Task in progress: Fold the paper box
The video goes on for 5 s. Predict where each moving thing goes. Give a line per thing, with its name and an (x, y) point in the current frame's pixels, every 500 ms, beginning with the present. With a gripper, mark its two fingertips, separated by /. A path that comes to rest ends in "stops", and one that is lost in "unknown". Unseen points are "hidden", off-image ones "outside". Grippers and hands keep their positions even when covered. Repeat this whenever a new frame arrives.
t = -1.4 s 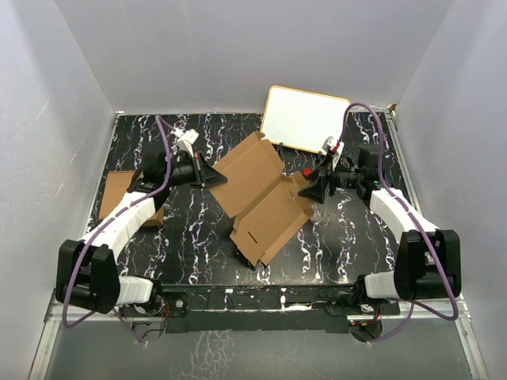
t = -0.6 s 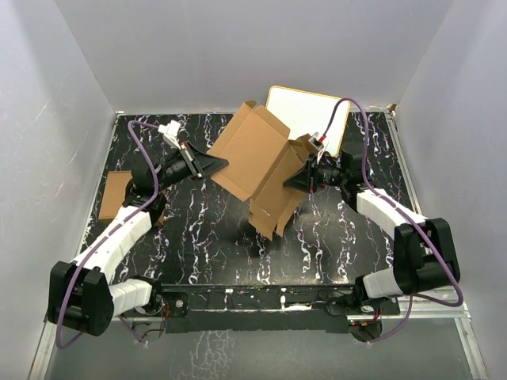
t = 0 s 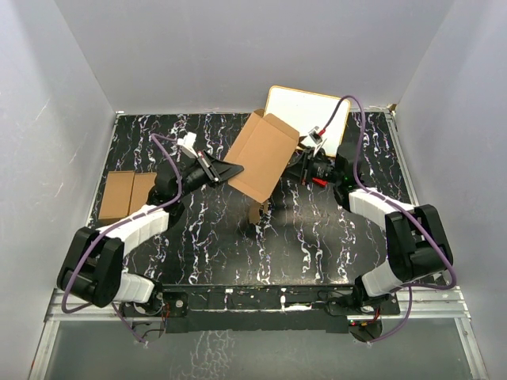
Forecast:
brown cardboard box: (264, 161) (264, 170) (265, 180) (263, 193) (260, 210) (258, 216) (255, 204) (251, 190) (255, 198) (258, 206) (259, 208)
robot's left gripper: (243, 168)/(244, 167) (246, 171)/(246, 170) (228, 169)/(228, 168) (225, 188)/(226, 187) (222, 195)/(223, 195) (222, 192)/(223, 192) (222, 182)/(222, 182) (229, 169)/(230, 169) (232, 180)/(232, 181) stops
robot's right gripper: (277, 173)/(277, 172) (282, 178)/(282, 177) (311, 181)/(313, 175) (321, 185)/(326, 174) (311, 199)/(320, 186) (298, 207)/(302, 201) (298, 198)/(299, 197) (287, 183)/(288, 183) (289, 189)/(289, 188) (288, 187)/(290, 185) (297, 185)/(301, 177)

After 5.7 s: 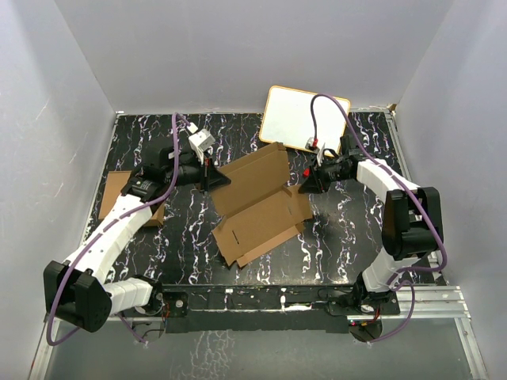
brown cardboard box: (258, 204) (254, 187) (254, 188) (253, 188) (252, 191) (251, 193) (251, 194) (253, 195) (255, 198) stops
robot's left gripper: (231, 180)/(231, 180) (231, 165)/(231, 166) (231, 174)/(232, 175) (232, 177)/(233, 178) (231, 180)/(232, 180) (230, 183)/(230, 184) (230, 184)/(231, 185) (230, 184)/(231, 185) (233, 189)/(234, 190) (235, 192)/(235, 193) (235, 194)/(236, 195)
robot's right gripper: (299, 190)/(299, 189) (295, 178)/(296, 177) (293, 179)/(294, 178) (291, 182)/(292, 181) (291, 184)/(291, 183) (289, 187)/(290, 186) (291, 194)/(294, 187) (306, 184)/(309, 170) (304, 175)/(305, 173) (297, 196)/(300, 187) (296, 211)/(297, 197)

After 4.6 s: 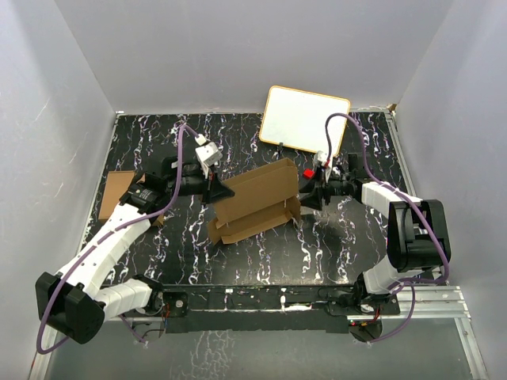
robot's left gripper: (235, 192)/(235, 193) (236, 194)/(236, 195) (236, 195)/(237, 196) (238, 197)/(238, 198) (238, 196)/(238, 198) (238, 196)/(238, 198) (238, 196)/(238, 197) (238, 196)/(239, 197) (238, 196)/(239, 196) (232, 184)/(239, 191) (208, 171)/(230, 183)
robot's right gripper: (297, 202)/(299, 191) (295, 211)/(296, 198) (291, 211)/(292, 198) (288, 214)/(289, 201) (286, 213)/(288, 202) (285, 209)/(286, 201) (284, 207)/(285, 200) (283, 204)/(284, 199) (283, 202)/(284, 199) (280, 194)/(281, 192) (287, 193)/(288, 191)

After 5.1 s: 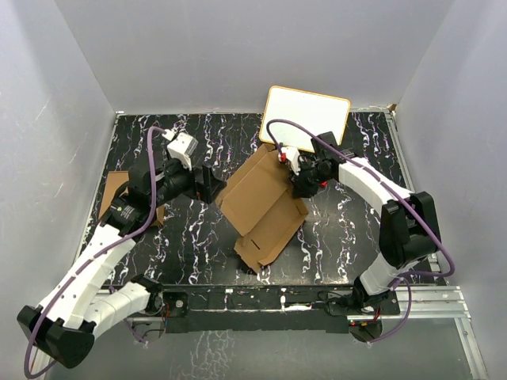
brown cardboard box: (262, 207) (267, 217) (272, 228) (274, 228) (277, 231) (279, 228) (282, 223) (283, 222) (285, 221) stops
robot's left gripper: (203, 170)/(227, 182) (198, 180)/(223, 188) (196, 187)/(221, 196) (190, 195)/(215, 207) stops
robot's right gripper: (293, 196)/(294, 195) (304, 206)/(305, 205) (305, 212)/(306, 210) (306, 213)/(308, 209) (308, 215)/(311, 210) (311, 212)/(312, 210) (316, 206)/(317, 205) (317, 210)/(320, 207) (320, 208)/(321, 207) (318, 213)/(324, 207) (326, 214)/(329, 210)

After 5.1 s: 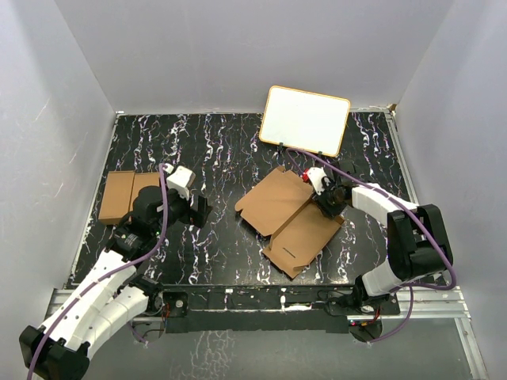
robot's left gripper: (188, 193)/(213, 206) (188, 193)/(213, 206) (188, 193)/(213, 205) (188, 193)/(213, 206) (188, 193)/(213, 206) (188, 193)/(213, 205) (202, 200)/(225, 207) (217, 233)/(228, 222) (227, 229)/(238, 216) (241, 219)/(250, 208) (249, 212)/(250, 210)
robot's right gripper: (325, 215)/(330, 209) (329, 214)/(336, 207) (332, 214)/(333, 212) (325, 217)/(334, 208) (323, 208)/(330, 202) (324, 203)/(325, 202) (320, 201)/(328, 195) (319, 203)/(326, 199) (319, 205)/(324, 202) (317, 206)/(321, 203) (314, 208)/(320, 204)

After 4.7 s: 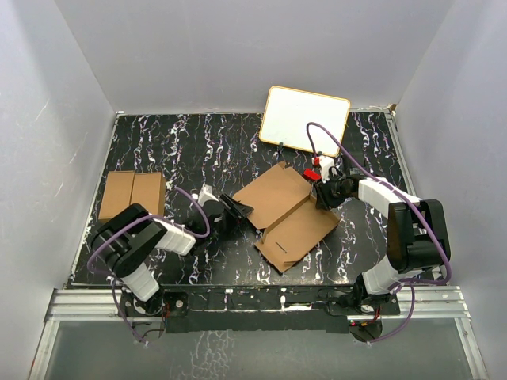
brown cardboard box: (285, 216) (284, 217) (272, 218) (263, 218) (264, 222) (267, 223) (268, 223) (270, 220) stops
robot's left gripper: (245, 216)/(252, 208) (252, 206)/(252, 205) (244, 198)/(245, 198) (236, 195)/(237, 196) (240, 199)/(240, 200) (243, 199)/(243, 200) (244, 199)/(245, 200) (234, 192)/(240, 201) (225, 208)/(226, 209) (232, 212)/(233, 212) (239, 215)/(239, 215)
robot's right gripper: (317, 207)/(321, 204) (313, 209)/(319, 205) (315, 199)/(322, 190) (312, 196)/(321, 176) (310, 203)/(314, 183) (305, 204)/(305, 194) (304, 200)/(304, 198) stops

